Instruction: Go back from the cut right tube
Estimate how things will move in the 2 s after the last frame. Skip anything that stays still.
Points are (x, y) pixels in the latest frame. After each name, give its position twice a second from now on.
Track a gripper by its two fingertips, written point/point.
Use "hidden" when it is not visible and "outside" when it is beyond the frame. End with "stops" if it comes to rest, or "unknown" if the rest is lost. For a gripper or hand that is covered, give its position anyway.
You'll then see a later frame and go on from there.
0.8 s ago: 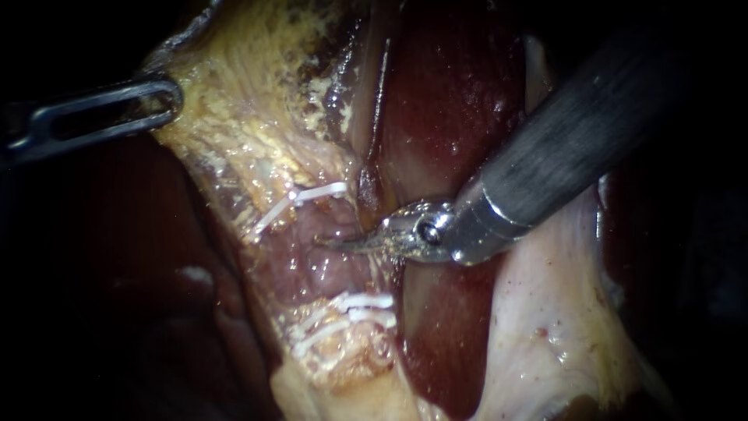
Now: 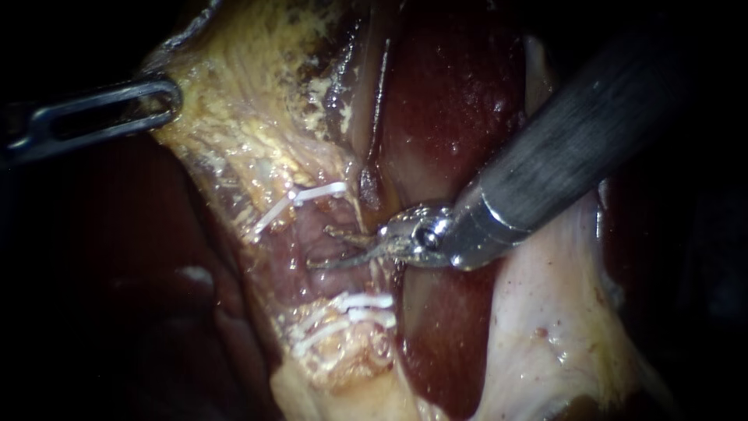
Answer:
yellowish gallbladder with clipped tubes: (280, 146) (280, 146) (293, 148) (315, 152) (332, 154)
left gripper: (181, 92)/(176, 105) (181, 92)/(176, 105) (210, 101)/(205, 113) (258, 115)/(254, 127) (297, 126)/(292, 138)
right gripper: (326, 229)/(309, 265) (334, 263)/(341, 315) (364, 259)/(378, 319) (406, 230)/(418, 292) (441, 207)/(450, 271)

